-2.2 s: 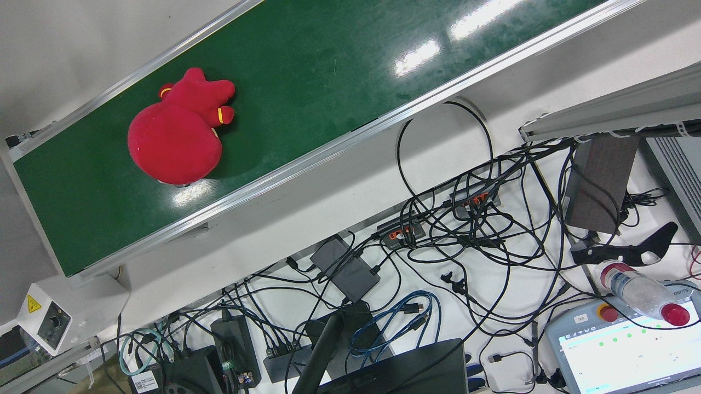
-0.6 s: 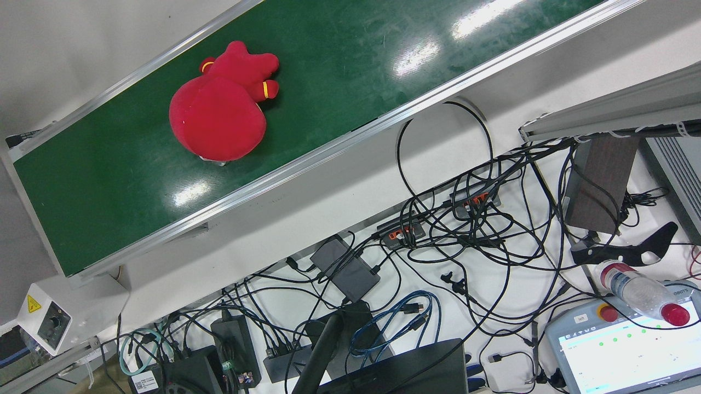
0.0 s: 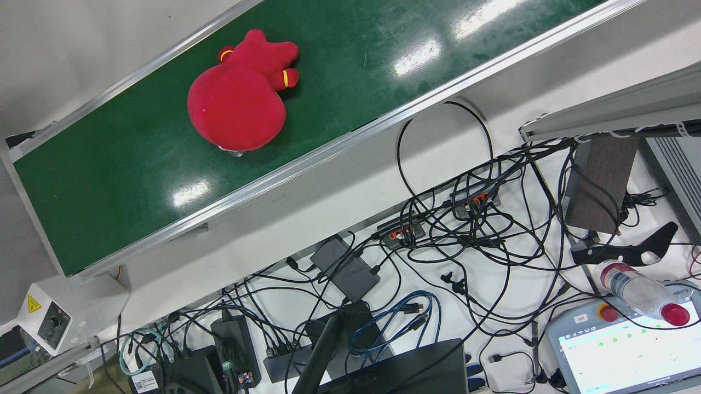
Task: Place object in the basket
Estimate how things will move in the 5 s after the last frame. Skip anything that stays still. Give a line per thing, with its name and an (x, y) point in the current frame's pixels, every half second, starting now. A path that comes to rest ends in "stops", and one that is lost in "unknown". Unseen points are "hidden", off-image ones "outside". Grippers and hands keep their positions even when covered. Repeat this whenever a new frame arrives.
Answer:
red plush toy: (242, 94) (257, 86) (271, 77) (286, 68) (302, 59) (319, 50) (335, 41) (352, 32) (370, 21) (388, 12) (406, 5)

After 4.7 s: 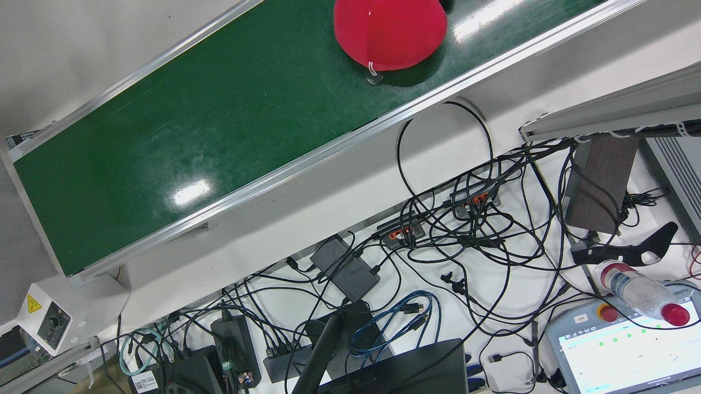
red plush toy: (395, 8) (414, 3) (433, 0) (452, 0) (470, 0) (489, 0) hidden hidden hidden hidden hidden

